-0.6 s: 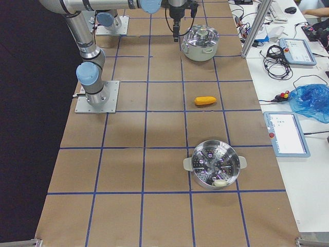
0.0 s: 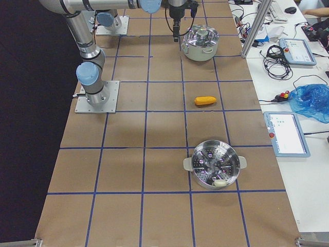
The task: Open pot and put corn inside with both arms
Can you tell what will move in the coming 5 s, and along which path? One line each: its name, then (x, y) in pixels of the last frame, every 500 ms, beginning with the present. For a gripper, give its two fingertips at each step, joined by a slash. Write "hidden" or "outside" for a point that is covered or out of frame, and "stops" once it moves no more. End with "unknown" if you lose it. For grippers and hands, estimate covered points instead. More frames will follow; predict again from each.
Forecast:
yellow corn cob: (205, 101) (205, 101) (205, 101) (205, 101) (205, 101) (205, 101) (209, 82) (212, 61) (216, 41) (211, 36) (205, 38)
right gripper: (176, 42)/(176, 38) (185, 56)/(185, 52) (195, 70)/(195, 65) (205, 84)/(204, 79) (206, 94)/(206, 89) (207, 104)/(206, 99) (209, 85)/(209, 81) (212, 65)/(212, 61) (215, 45)/(214, 41) (210, 39)/(210, 35) (205, 42)/(204, 38)
left gripper: outside outside outside (204, 25)/(204, 22) (205, 29)/(205, 25) (206, 34)/(206, 30) outside outside outside outside outside

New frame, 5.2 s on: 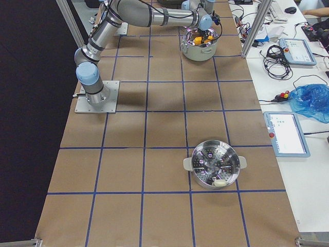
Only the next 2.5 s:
right gripper: (203, 43)/(203, 39) (202, 46)/(202, 42) (206, 40)/(206, 36) (200, 39)/(200, 35) (191, 40)/(191, 36) (181, 41)/(181, 37)

